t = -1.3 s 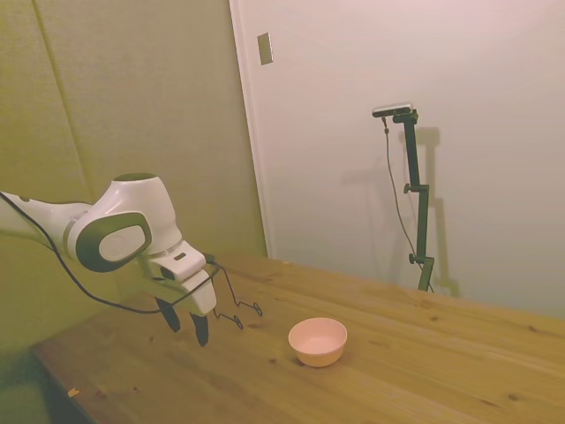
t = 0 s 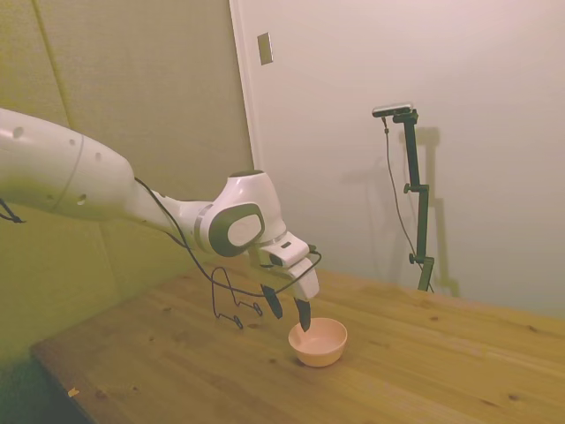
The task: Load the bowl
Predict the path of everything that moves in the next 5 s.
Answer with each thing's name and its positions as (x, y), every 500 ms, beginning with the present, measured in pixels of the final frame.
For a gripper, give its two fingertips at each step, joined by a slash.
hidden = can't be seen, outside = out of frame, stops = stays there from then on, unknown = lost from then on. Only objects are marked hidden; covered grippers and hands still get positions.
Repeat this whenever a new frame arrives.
pink bowl: (318, 342) (318, 342) (318, 342) (320, 343) (306, 325) (284, 311) (260, 298) (237, 284) (233, 285) (233, 290) (232, 294)
gripper: (306, 326)/(283, 315) (314, 342)/(290, 330) (314, 343)/(297, 334) (307, 336)/(301, 333) (294, 317)/(294, 317) (256, 268)/(256, 268) (224, 258)/(224, 258) (222, 263)/(222, 263) (222, 267)/(222, 267) (224, 273)/(224, 273) (223, 277)/(223, 277)

